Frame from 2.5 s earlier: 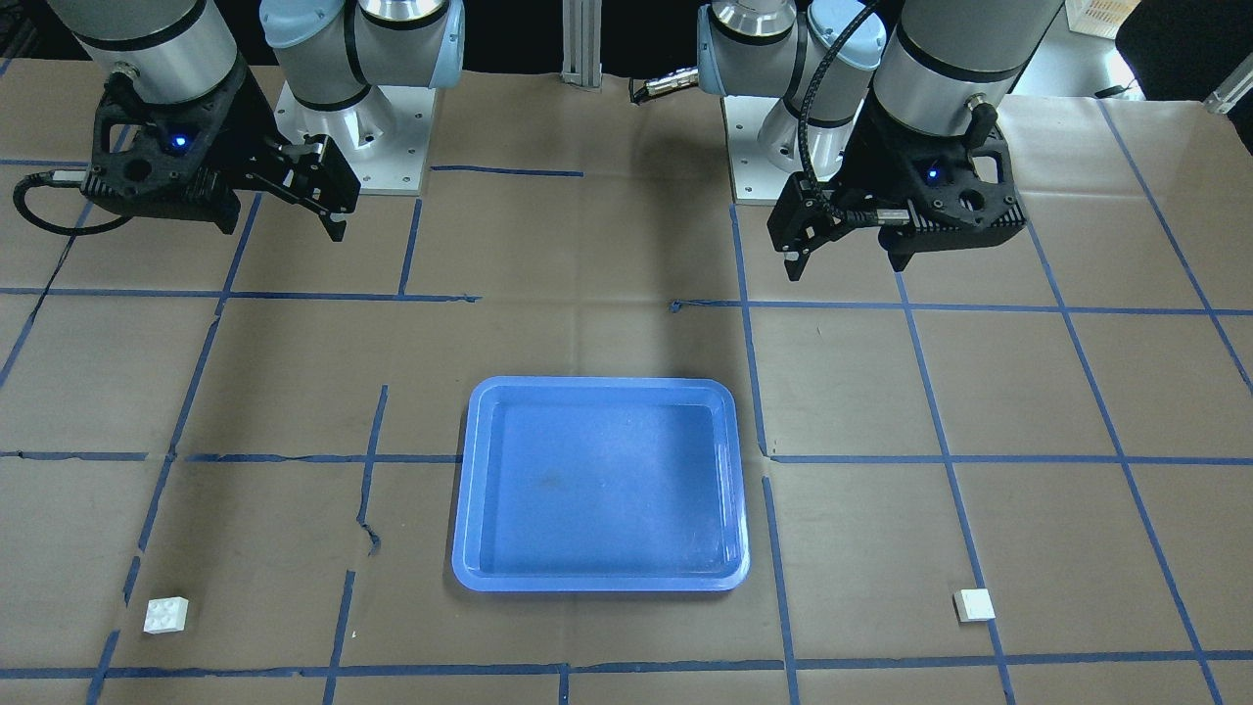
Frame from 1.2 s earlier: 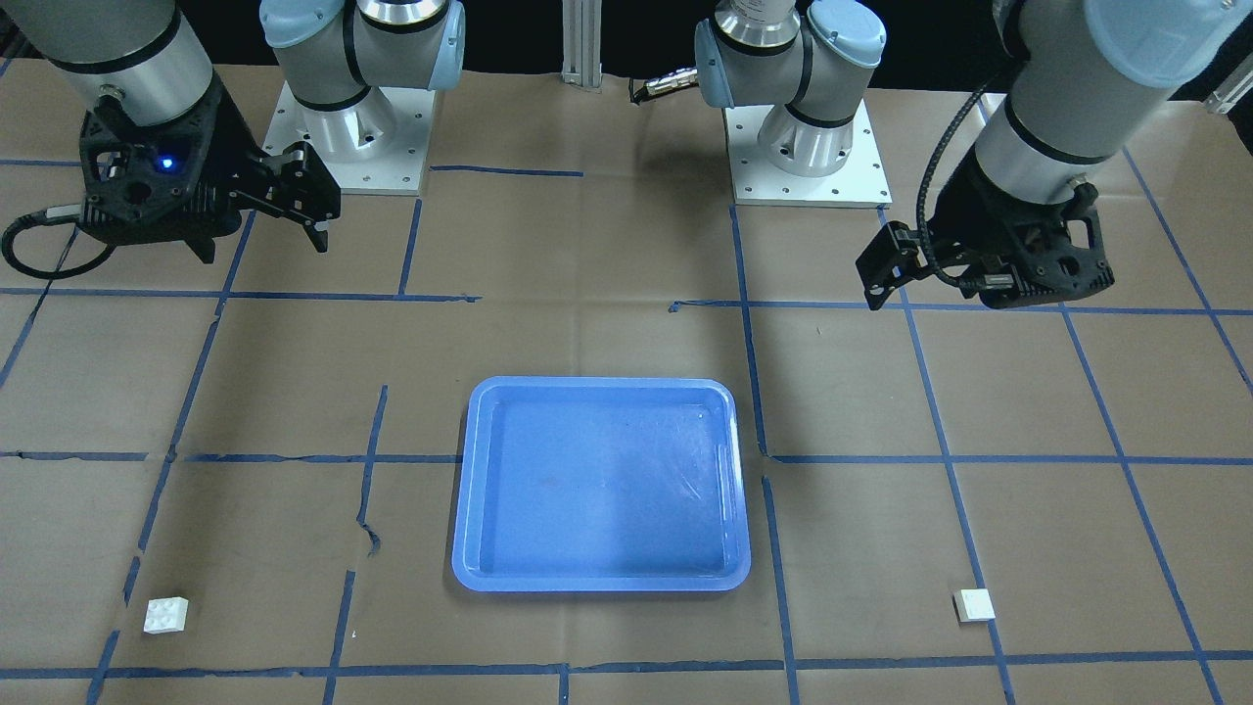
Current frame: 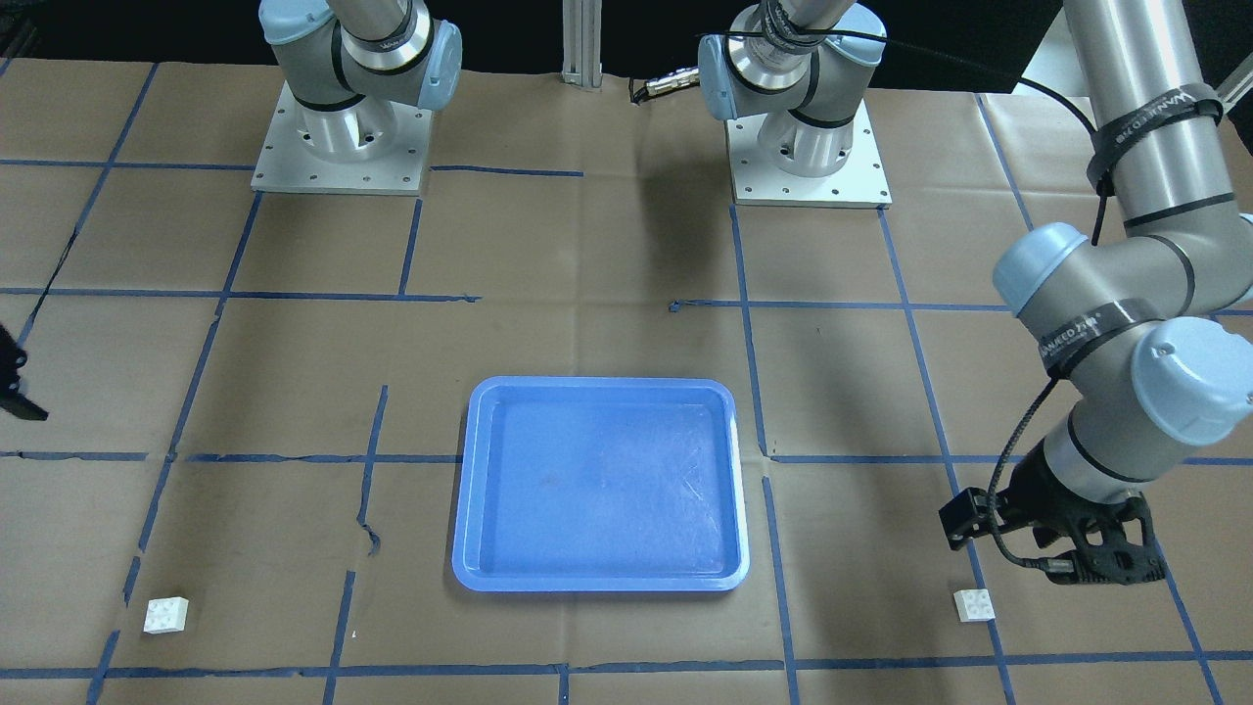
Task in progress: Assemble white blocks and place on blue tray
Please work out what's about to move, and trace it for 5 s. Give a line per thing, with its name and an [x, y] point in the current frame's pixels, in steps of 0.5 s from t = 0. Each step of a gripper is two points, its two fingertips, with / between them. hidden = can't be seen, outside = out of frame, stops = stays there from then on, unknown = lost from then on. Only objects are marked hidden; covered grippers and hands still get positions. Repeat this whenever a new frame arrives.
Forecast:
small white block: [973, 605] [973, 605] [973, 605] [954, 595] [891, 561] [755, 523] [649, 493] [632, 482] [614, 472] stops
small white block: [166, 615] [166, 615] [166, 615] [166, 615] [166, 615] [166, 615] [164, 615] [153, 614] [143, 613] [160, 572] [194, 502]
robot's left gripper: [1026, 539]/[947, 540] [1019, 606]/[944, 602] [990, 605]/[933, 601] [976, 594]/[948, 592] [906, 559]/[876, 550] [732, 523]/[710, 501] [650, 496]/[640, 470] [615, 484]/[612, 457] [611, 481]/[609, 455] [610, 496]/[605, 438] [634, 462]/[623, 390]
robot's right gripper: [47, 411]/outside [15, 501]/outside [59, 528]/[35, 624] [127, 542]/[110, 628] [148, 568]/[131, 651] [156, 575]/[139, 658] [163, 581]/[150, 651] [163, 599]/[155, 638] [151, 603]/[143, 636] [135, 576]/[125, 611] [187, 488]/[177, 523]

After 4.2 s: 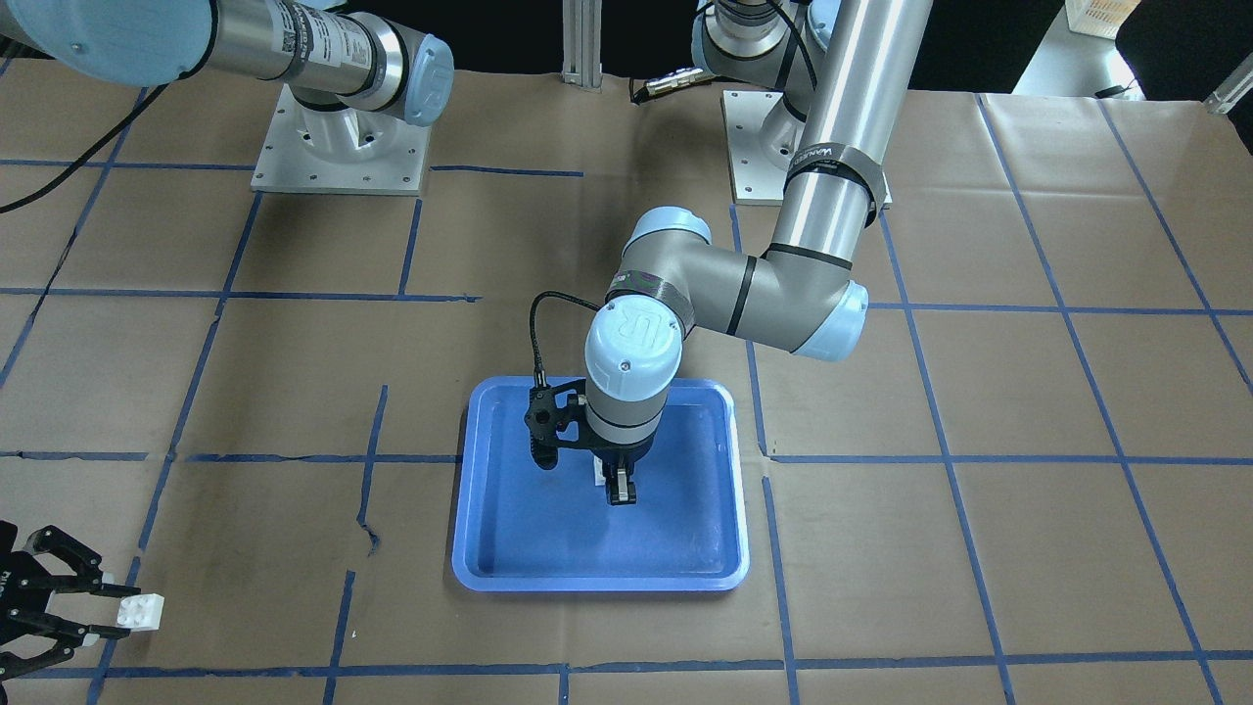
small white block: [139, 613] [174, 543] [245, 493] [394, 485] [476, 480] [519, 477] [563, 475] [581, 474] stops
robot's left gripper: [610, 483]/[607, 456] [614, 492]/[608, 425] [653, 432]/[634, 357] [752, 358]/[699, 291] [846, 302]/[758, 270] [871, 278]/[777, 276] [901, 274]/[808, 277] [923, 263]/[830, 267] [915, 264]/[823, 266] [880, 252]/[790, 249] [881, 245]/[791, 242]
robot's right gripper: [138, 598]/[129, 632] [145, 546]/[135, 581] [238, 462]/[228, 496] [392, 462]/[383, 493] [517, 460]/[510, 487] [560, 464]/[557, 489] [575, 462]/[572, 487] stops

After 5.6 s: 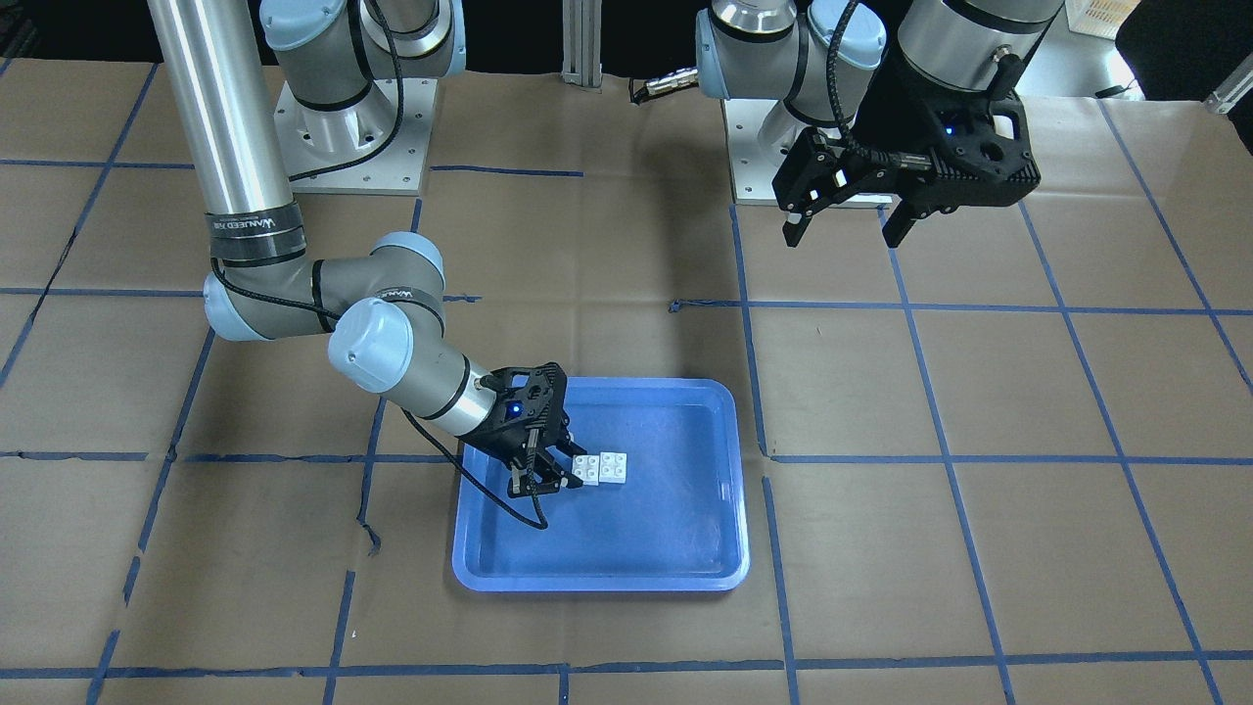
robot's right gripper: [582, 455]/[578, 480] [582, 455]/[578, 479] [582, 454]/[578, 479] [583, 454]/[579, 479] [583, 454]/[580, 479] [583, 451]/[579, 481] [588, 446]/[583, 481] [583, 433]/[571, 499] [555, 417]/[532, 490] [474, 384]/[418, 450] [398, 334]/[311, 367]

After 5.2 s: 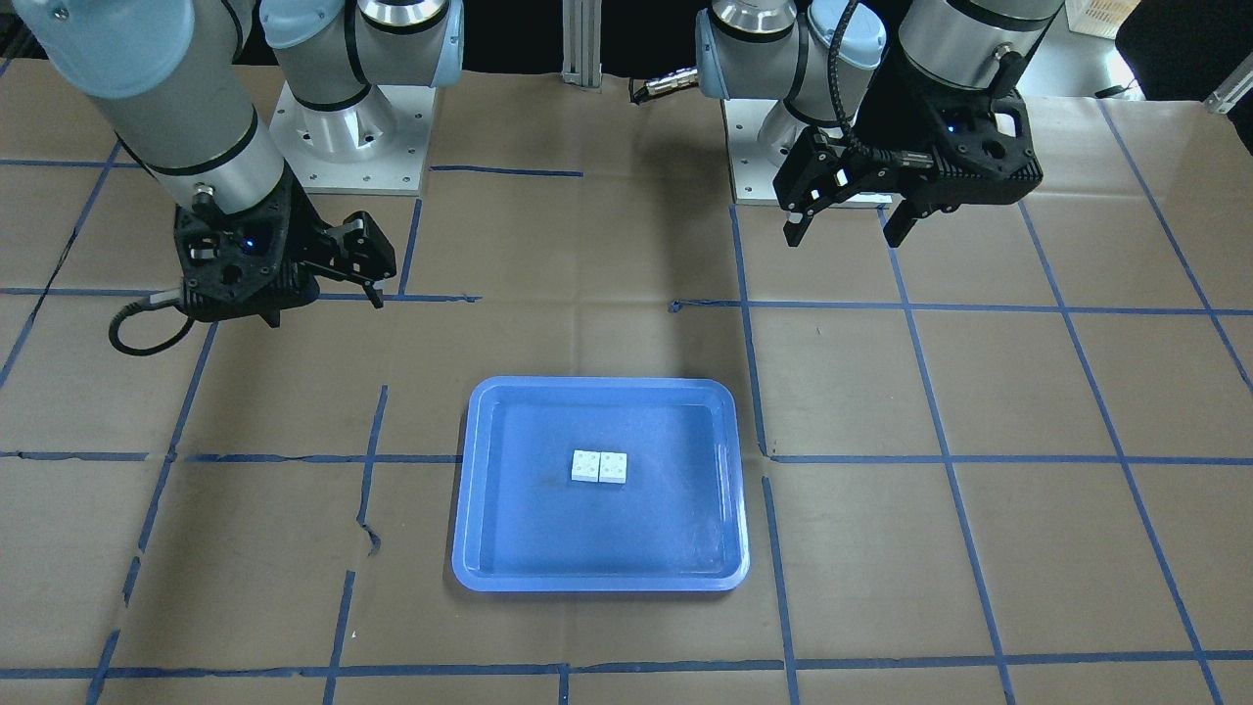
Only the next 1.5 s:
robot's right gripper: [379, 305]/[286, 324] [357, 251]/[259, 252] [354, 248]/[255, 247] [348, 249]/[249, 247]

